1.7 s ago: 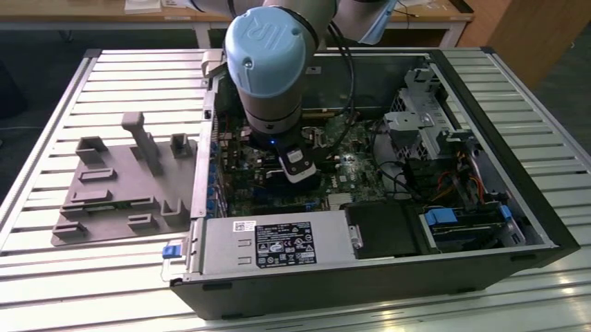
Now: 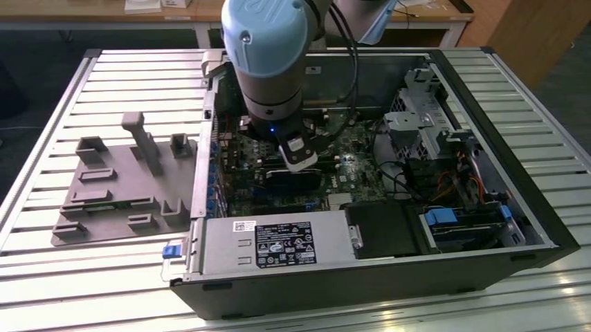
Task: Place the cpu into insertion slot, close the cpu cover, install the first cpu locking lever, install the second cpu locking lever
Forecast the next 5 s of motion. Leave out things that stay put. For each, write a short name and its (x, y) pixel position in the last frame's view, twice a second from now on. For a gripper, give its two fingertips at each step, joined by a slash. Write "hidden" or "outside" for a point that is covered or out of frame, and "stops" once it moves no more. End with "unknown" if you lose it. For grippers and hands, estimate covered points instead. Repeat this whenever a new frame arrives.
gripper: (281, 151)/(280, 151) (281, 148)/(281, 148) (281, 149)/(281, 149) (283, 151)/(283, 151) (285, 151)/(285, 151) (287, 150)/(287, 150) (288, 146)/(288, 146) (289, 145)/(289, 145) (292, 145)/(292, 145) (294, 145)/(294, 145) (297, 144)/(297, 144)

